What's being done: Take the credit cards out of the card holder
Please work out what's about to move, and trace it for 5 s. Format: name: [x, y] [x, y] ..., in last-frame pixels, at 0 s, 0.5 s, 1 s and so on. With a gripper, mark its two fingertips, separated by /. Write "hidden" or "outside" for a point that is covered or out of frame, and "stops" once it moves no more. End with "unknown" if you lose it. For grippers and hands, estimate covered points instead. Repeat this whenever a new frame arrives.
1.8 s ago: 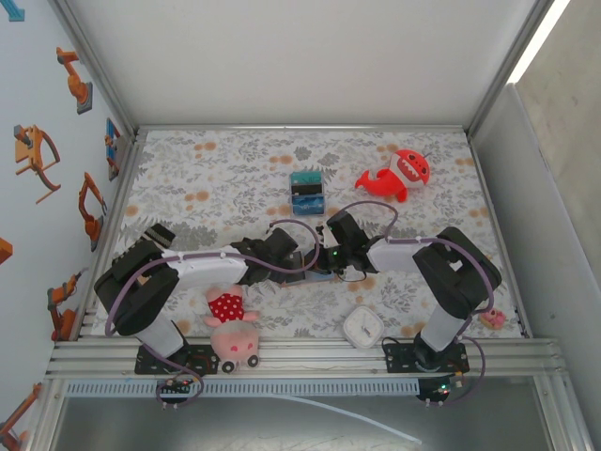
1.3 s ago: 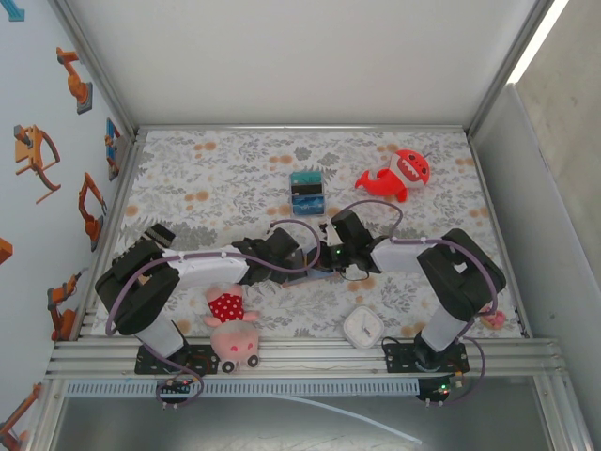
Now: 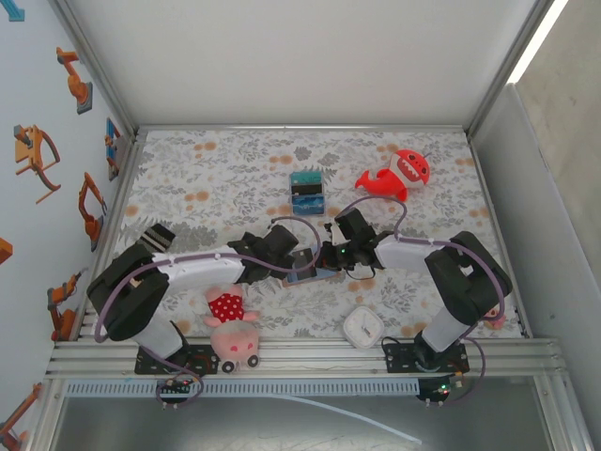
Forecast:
black credit card: [304, 263] [305, 263] [306, 261] [308, 260] [314, 259] [320, 253] [322, 248] [311, 254] [303, 257] [301, 257] [292, 247]
robot's left gripper: [255, 242]/[283, 259] [264, 240]/[290, 257] [264, 242]/[290, 259] [264, 241]/[291, 259] [264, 241]/[290, 259] [259, 237]/[287, 254] [250, 220]/[283, 233] [255, 220]/[283, 234] [281, 241]/[292, 255] [295, 258]/[295, 258] [289, 248]/[289, 248]
robot's right gripper: [314, 263]/[314, 263] [315, 263]/[315, 263] [316, 259]/[316, 259] [308, 258]/[311, 260] [312, 257]/[312, 257] [324, 252]/[324, 252] [325, 245]/[325, 245] [312, 251]/[312, 251] [304, 254]/[304, 254] [304, 256]/[304, 256] [302, 253]/[310, 240]

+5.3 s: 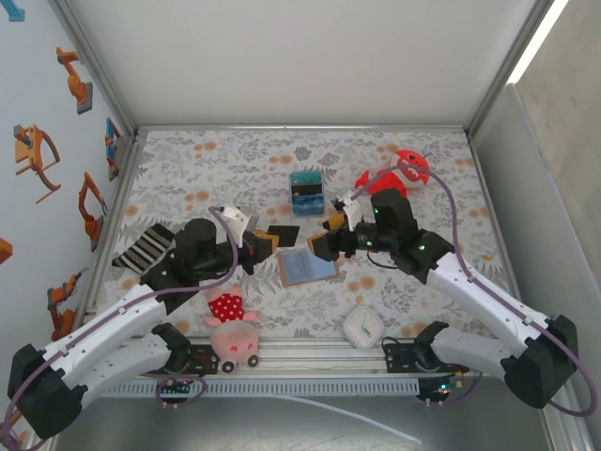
black credit card: [283, 236] [277, 222] [277, 214] [278, 214] [280, 216] [288, 223] [295, 232] [302, 241] [302, 247] [301, 253] [300, 253]
robot's left gripper: [276, 239]/[277, 239] [271, 223]/[271, 223] [272, 218]/[272, 219] [275, 219]/[275, 219] [259, 216]/[281, 227] [236, 206]/[265, 223] [245, 199]/[273, 222] [270, 211]/[289, 237] [285, 229]/[293, 249] [292, 235]/[297, 252] [298, 249]/[298, 250]
robot's right gripper: [308, 241]/[323, 227] [301, 223]/[312, 218] [290, 217]/[294, 214] [289, 216]/[290, 215] [288, 219]/[288, 219] [299, 225]/[299, 225] [308, 235]/[308, 235] [311, 243]/[311, 243] [311, 247]/[311, 247] [308, 255]/[308, 255] [308, 254]/[308, 254]

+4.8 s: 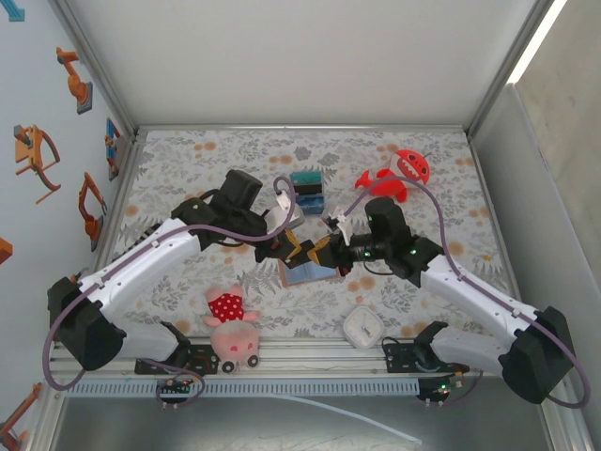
black credit card: [300, 254] [300, 252] [297, 241] [297, 219] [300, 191] [303, 185] [306, 186] stops
robot's left gripper: [298, 249]/[298, 249] [298, 249]/[298, 249] [293, 241]/[293, 241] [295, 213]/[295, 213] [298, 186]/[298, 186] [302, 184]/[303, 184] [306, 187]/[306, 187] [309, 184]/[309, 184] [306, 187]/[306, 187] stops
robot's right gripper: [309, 254]/[309, 254] [308, 255]/[310, 249] [312, 250]/[320, 237] [332, 236]/[351, 228] [348, 229]/[369, 226] [352, 229]/[387, 227] [358, 225]/[393, 225] stops

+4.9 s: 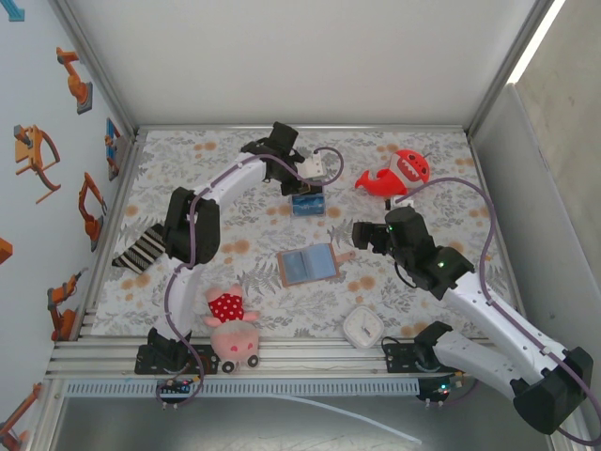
robot's left gripper: [308, 183]/[308, 188] [289, 167]/[292, 175] [237, 186]/[257, 200] [194, 224]/[229, 229] [186, 235]/[221, 235] [186, 237]/[221, 236] [188, 238]/[223, 238] [191, 238]/[226, 238] [197, 233]/[232, 236] [214, 228]/[248, 237] [231, 229]/[262, 244]
robot's right gripper: [360, 226]/[395, 228] [351, 231]/[382, 231] [339, 234]/[364, 234] [318, 254]/[334, 251] [291, 265]/[304, 258] [288, 277]/[300, 270] [287, 278]/[300, 271] [294, 271]/[299, 268] [296, 263]/[304, 260] [317, 265]/[328, 261] [330, 263]/[342, 261]

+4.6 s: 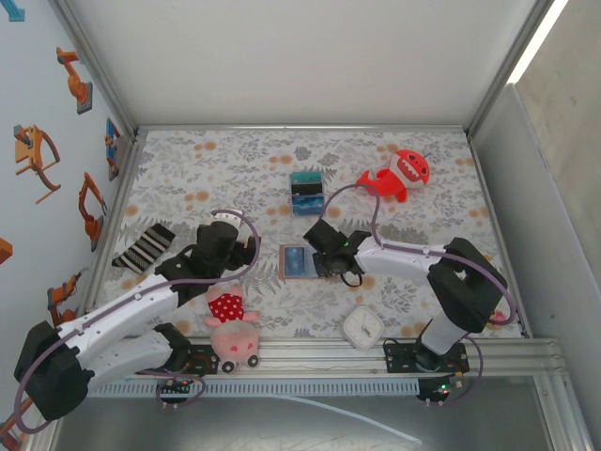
robot's left gripper: [218, 227]/[251, 237] [234, 231]/[263, 247] [246, 235]/[273, 254] [252, 242]/[278, 260] stops
robot's right gripper: [322, 265]/[334, 262] [333, 259]/[344, 258] [339, 249]/[349, 248] [332, 251]/[336, 250] [317, 255]/[321, 255] [305, 257]/[310, 257] [299, 256]/[304, 257] [299, 260]/[304, 261] [298, 259]/[301, 260] [301, 258]/[303, 259] [304, 256]/[304, 256]

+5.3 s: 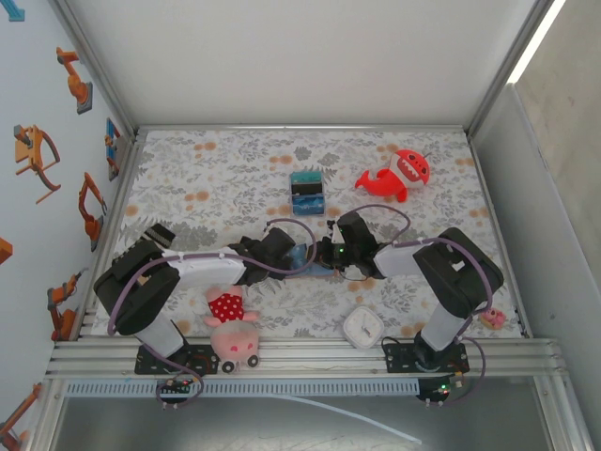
blue credit card: [297, 258] [297, 257] [298, 256] [302, 257] [305, 257] [307, 257] [308, 256] [307, 255] [318, 251] [322, 247] [313, 250]
robot's left gripper: [253, 245]/[281, 260] [253, 245]/[281, 260] [253, 245]/[281, 260] [253, 244]/[281, 258] [261, 234]/[290, 249] [268, 238]/[295, 254] [268, 238]/[295, 255] [269, 238]/[296, 254] [266, 238]/[293, 254] [259, 221]/[290, 235] [268, 222]/[291, 242]
robot's right gripper: [306, 255]/[307, 256] [302, 253]/[303, 254] [308, 253]/[308, 253] [310, 252]/[310, 252] [314, 254]/[314, 254] [315, 255]/[315, 255] [317, 252]/[319, 253] [311, 252]/[313, 252] [322, 248]/[322, 248] [328, 241]/[328, 241] [311, 246]/[311, 246]

